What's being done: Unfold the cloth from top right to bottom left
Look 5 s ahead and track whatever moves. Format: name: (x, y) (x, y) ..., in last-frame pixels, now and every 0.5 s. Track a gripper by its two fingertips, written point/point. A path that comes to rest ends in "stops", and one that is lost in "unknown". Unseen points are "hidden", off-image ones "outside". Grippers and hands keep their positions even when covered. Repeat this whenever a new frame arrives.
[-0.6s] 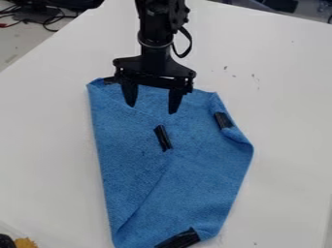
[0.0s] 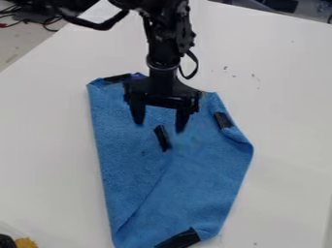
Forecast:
black robot gripper: (139, 124)/(179, 133) (146, 134)/(176, 140) (153, 143)/(174, 147) (156, 143)/(175, 145) (155, 143)/(186, 145) (152, 143)/(188, 147) (148, 143)/(182, 147) (144, 141)/(175, 143) (140, 137)/(172, 137) (144, 142)/(169, 141) (147, 141)/(164, 140)

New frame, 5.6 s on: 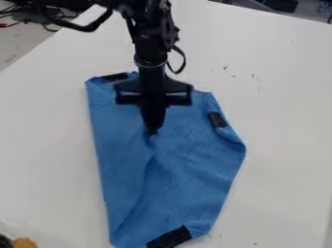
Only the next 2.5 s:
blue cloth with black tape: (161, 157) (155, 157) (133, 158) (123, 158) (122, 158) (120, 158)
black robot gripper: (150, 130)/(157, 129) (110, 117)/(116, 116) (46, 140)/(52, 138) (16, 148)/(25, 143) (9, 145)/(22, 137) (1, 141)/(19, 131)

